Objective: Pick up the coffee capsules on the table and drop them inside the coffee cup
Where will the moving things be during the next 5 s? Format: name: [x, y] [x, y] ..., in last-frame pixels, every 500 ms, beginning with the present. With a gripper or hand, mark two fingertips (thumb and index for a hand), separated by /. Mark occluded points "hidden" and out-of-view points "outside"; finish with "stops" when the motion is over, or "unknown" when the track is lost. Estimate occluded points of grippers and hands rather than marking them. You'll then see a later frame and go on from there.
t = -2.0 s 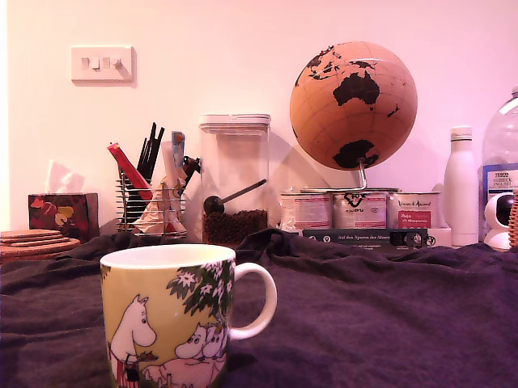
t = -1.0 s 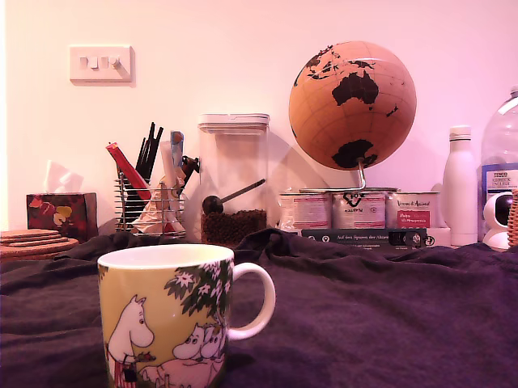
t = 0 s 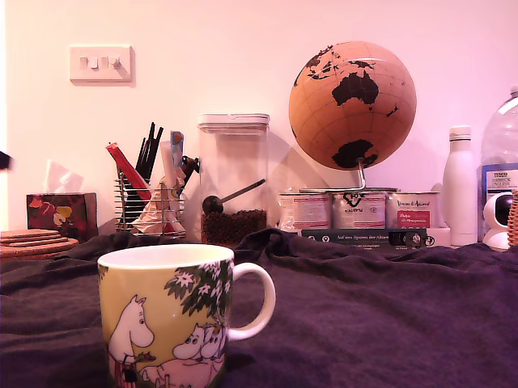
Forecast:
black robot gripper: [10, 162]/[6, 161] [44, 190]/[41, 189] [79, 218]/[76, 217] [106, 238]/[99, 232] [133, 257]/[122, 248] [160, 276]/[146, 264] [180, 285]/[157, 270] [191, 285]/[168, 273] [197, 281]/[177, 272] [196, 268]/[179, 260] [189, 248]/[175, 242]

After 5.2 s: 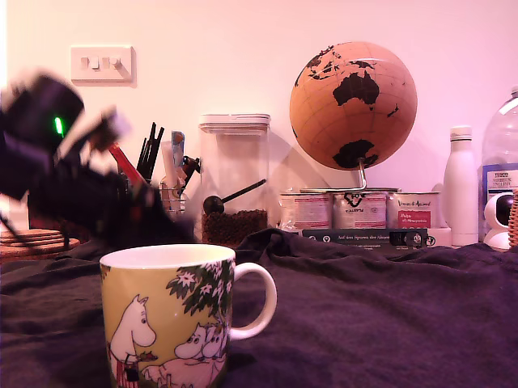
dark purple coffee capsule: [177, 233] [161, 203] [144, 174] [130, 155] [117, 145] [119, 148] [131, 165] [166, 217] [173, 235] hidden hidden
black robot gripper: [186, 240]/[174, 234] [173, 213]/[162, 209] [161, 187]/[150, 184] [149, 169]/[139, 168] [139, 158]/[128, 159] [140, 162]/[130, 163] [152, 182]/[141, 181] [184, 240]/[168, 237] [191, 257]/[166, 256] [197, 255]/[159, 260] [195, 253]/[165, 257]

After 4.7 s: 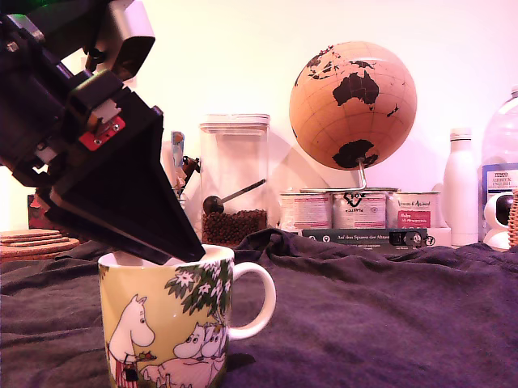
black robot gripper: [202, 255]/[160, 261] [191, 251]/[168, 255] [156, 157]/[148, 158] [111, 179]/[105, 177] [110, 181]/[105, 181] [132, 154]/[127, 154] [137, 141]/[132, 141] [106, 125]/[103, 126] [84, 169]/[81, 170] [84, 200]/[80, 200] [108, 226]/[102, 225]
human hand: outside outside [309, 273]/[301, 309] [257, 151]/[278, 221] outside outside outside outside outside outside outside

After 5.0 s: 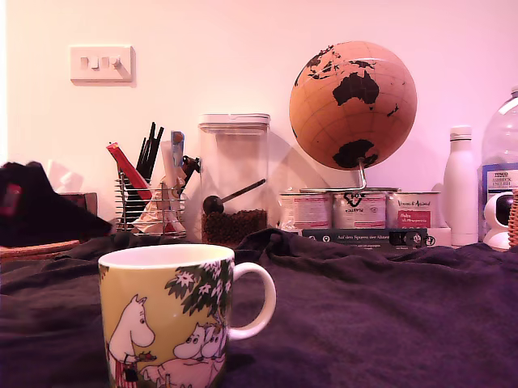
black robot gripper: [110, 229]/[104, 228] [143, 239]/[133, 237] [176, 250]/[161, 246] [202, 268]/[177, 260] [192, 280]/[168, 271] [184, 280]/[169, 273] [182, 278]/[170, 271] [181, 248]/[170, 242] [180, 227]/[171, 221] stops

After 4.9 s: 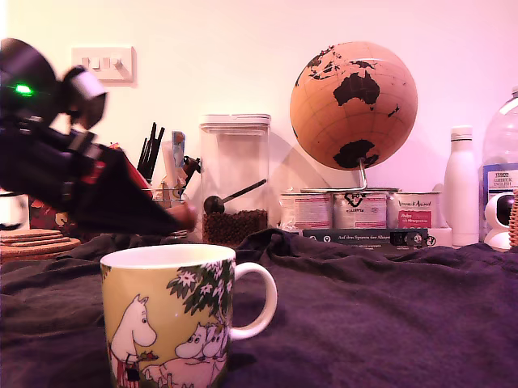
copper coffee capsule: [177, 217] [186, 226] [188, 230] [180, 232] hidden hidden hidden hidden hidden hidden hidden
black robot gripper: [180, 227]/[171, 221] [185, 239]/[171, 239] [184, 244]/[168, 249] [176, 245]/[159, 251] [177, 247]/[152, 258] [183, 238]/[154, 252] [176, 221]/[158, 229] [170, 204]/[161, 206] [145, 188]/[140, 188] [94, 182]/[90, 182] [35, 203]/[31, 202]

